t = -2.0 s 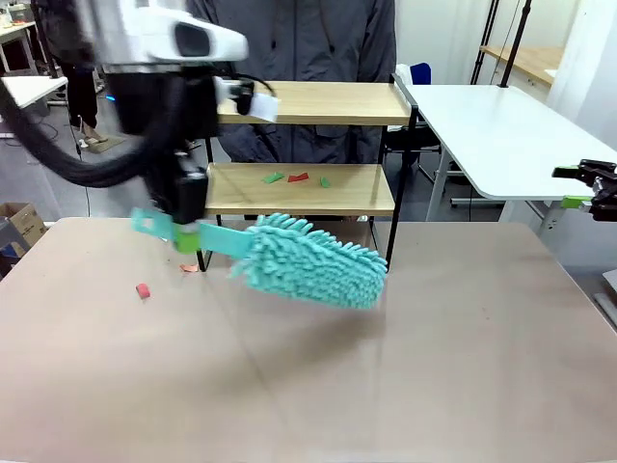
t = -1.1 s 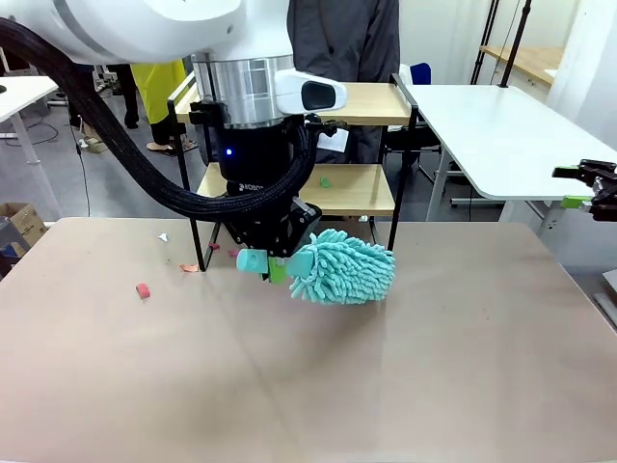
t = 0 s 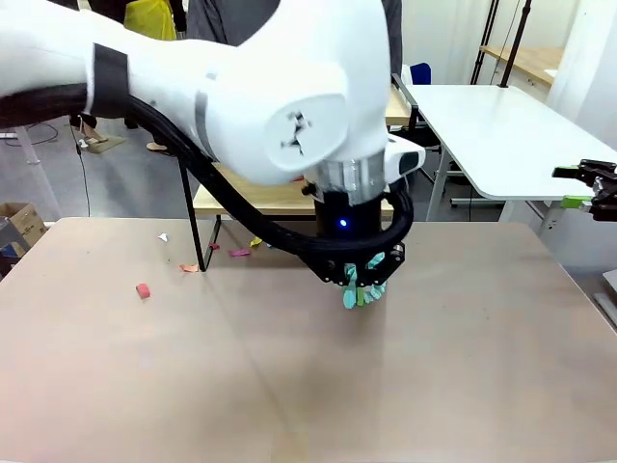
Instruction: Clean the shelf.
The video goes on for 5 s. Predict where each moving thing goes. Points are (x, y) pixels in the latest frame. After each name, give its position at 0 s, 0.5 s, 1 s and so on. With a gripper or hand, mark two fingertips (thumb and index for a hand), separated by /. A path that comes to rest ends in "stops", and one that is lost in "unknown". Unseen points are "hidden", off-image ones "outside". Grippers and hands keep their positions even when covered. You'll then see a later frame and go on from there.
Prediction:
turquoise microfiber duster: (362, 262) (370, 258) (371, 249) (370, 249) (371, 250) (363, 255) (328, 258) (281, 257) (238, 257) (223, 256) (225, 256)
yellow paper scrap: (257, 240) (257, 240) (257, 240) (257, 240) (257, 240) (257, 240) hidden hidden (173, 241) (173, 241) hidden
blue paper scrap: (277, 242) (277, 242) (277, 242) (277, 242) (277, 242) (277, 242) hidden hidden (174, 249) (174, 249) hidden
pink paper scrap: (239, 253) (239, 253) (239, 253) (239, 253) (239, 253) (239, 253) (239, 253) (224, 256) (200, 260) (190, 262) hidden
small crimson paper scrap: (214, 246) (214, 246) (214, 246) (214, 246) (214, 246) (214, 246) (214, 246) hidden hidden hidden (185, 249)
robot's left gripper: (360, 300)/(351, 299) (379, 297)/(371, 296) (383, 289)/(376, 289) (379, 290)/(372, 290) (381, 292)/(374, 292) (377, 301)/(370, 301) (342, 302)/(335, 302) (274, 306)/(267, 305) (225, 303)/(218, 302) (223, 301)/(216, 300) (237, 283)/(230, 282)

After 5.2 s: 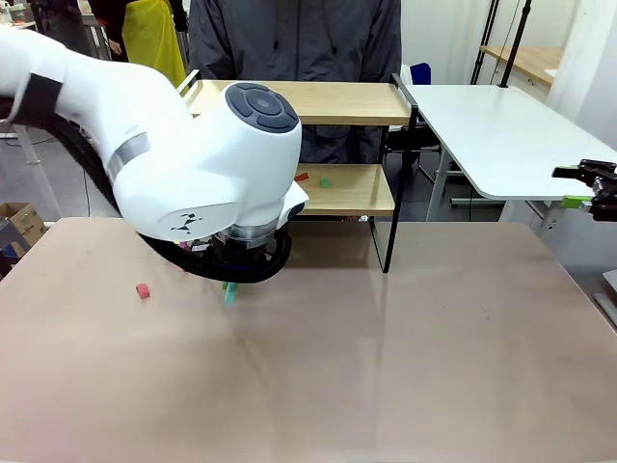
turquoise microfiber duster: (226, 256) (216, 261) (206, 266) (177, 255) (160, 248) stops
robot's left gripper: (236, 285)/(229, 284) (209, 295)/(202, 293) (144, 297)/(138, 292) (61, 258)/(59, 252) (49, 246)/(48, 239) stops

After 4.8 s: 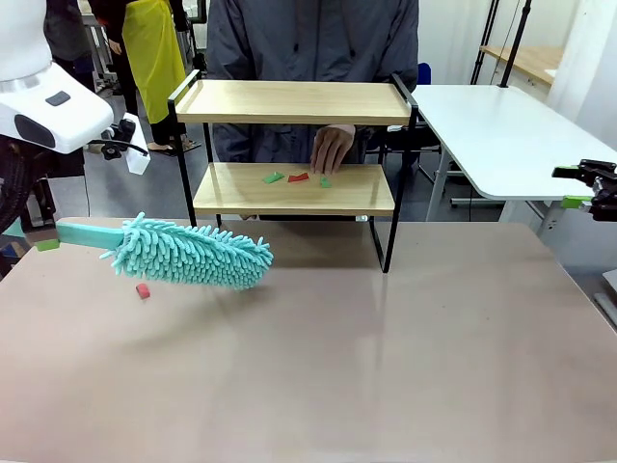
turquoise microfiber duster: (162, 249) (162, 249) (181, 239) (220, 193) (275, 175) (299, 170) (316, 171) (341, 170) (366, 169) (370, 179) (349, 181)
human hand: (312, 170)/(318, 175) (312, 170)/(318, 175) (312, 170)/(318, 175) (312, 168)/(318, 174) (323, 153)/(330, 160) outside outside outside outside outside outside
robot's left gripper: (49, 246)/(48, 239) (49, 246)/(48, 239) (71, 240)/(70, 234) (102, 201)/(100, 195) (197, 191)/(190, 189) (240, 187)/(232, 185) (284, 198)/(275, 196) (364, 200)/(355, 200) (382, 208)/(374, 209) (386, 222)/(378, 223) (361, 221)/(354, 222)

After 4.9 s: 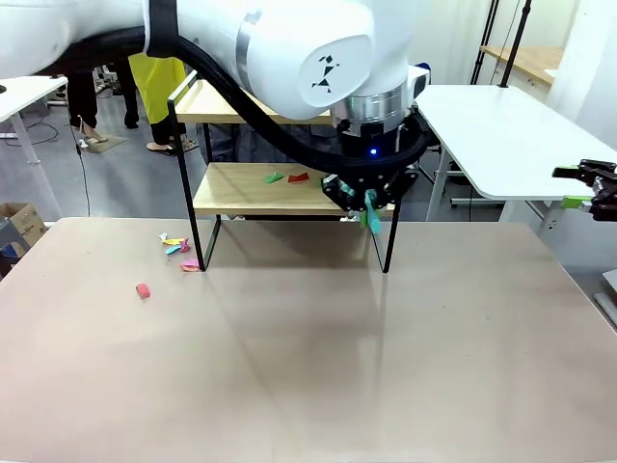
turquoise microfiber duster: (362, 180) (297, 181) (214, 177) (212, 168) (229, 160) (239, 156) (221, 176) (220, 213) (225, 255) stops
green paper scrap: (273, 177) hidden (169, 256) stops
red paper strip: (298, 177) hidden (146, 251) (144, 252) (142, 254) stops
small green paper scrap: (325, 182) hidden (180, 205) (175, 219) (168, 237) (162, 251) stops
robot's left gripper: (373, 222)/(365, 223) (300, 224)/(292, 225) (201, 221)/(192, 220) (204, 218)/(196, 217) (215, 201)/(207, 200) (204, 176)/(195, 175) (128, 189)/(124, 185) (92, 219)/(92, 213) (116, 247)/(117, 241) stops

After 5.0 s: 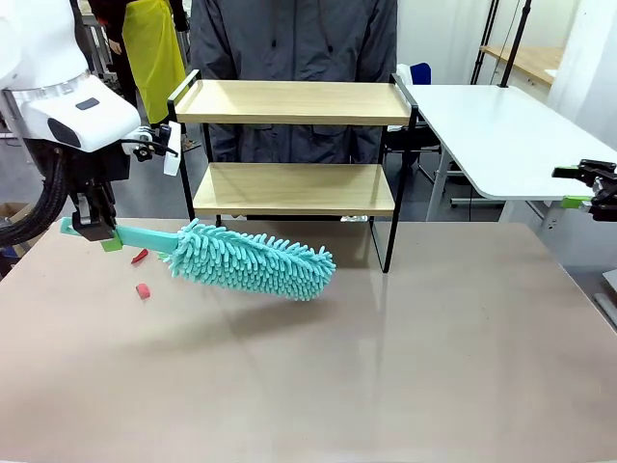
turquoise microfiber duster: (223, 257) (223, 252) (242, 246) (269, 248) (281, 242) stops
robot's left gripper: (114, 248)/(115, 242) (114, 244)/(114, 238) (127, 237)/(128, 231) (157, 244)/(159, 238) (167, 245)/(169, 239) stops
robot's right gripper: (554, 175)/(564, 200) (554, 170)/(566, 196) (541, 152)/(567, 182) (481, 180)/(506, 205) (464, 191)/(487, 214) (444, 220)/(465, 245) (408, 246)/(419, 274) (388, 240)/(395, 269) (362, 243)/(369, 271) (344, 249)/(347, 262) (344, 253)/(345, 256)

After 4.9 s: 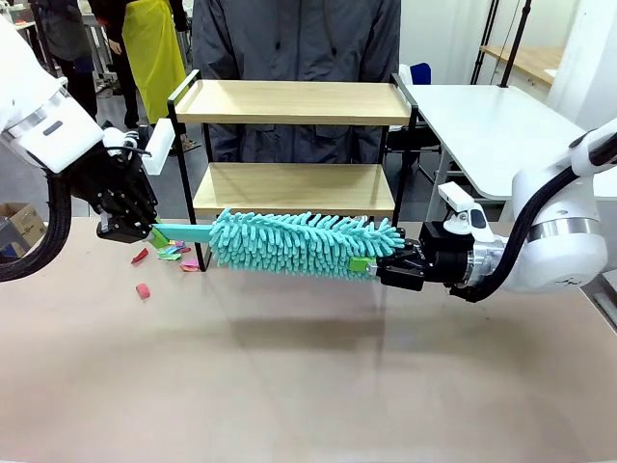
turquoise microfiber duster: (280, 243) (280, 245) (281, 246) (281, 250) (281, 250) (281, 247) (291, 176) (356, 51) (477, 2) (550, 34) (551, 112)
robot's left gripper: (164, 244)/(166, 238) (164, 245)/(166, 239) (159, 253)/(167, 231) (145, 226)/(154, 198) (40, 205)/(62, 162) (25, 208)/(48, 166) stops
robot's right gripper: (344, 248)/(348, 261) (344, 253)/(346, 258) (346, 254)/(347, 260) (346, 256)/(347, 262) (346, 257)/(347, 262) (346, 256)/(347, 261) (361, 184)/(362, 190) (424, 52)/(423, 55) (538, 13)/(532, 12) (605, 53)/(597, 52) (588, 132)/(581, 131)

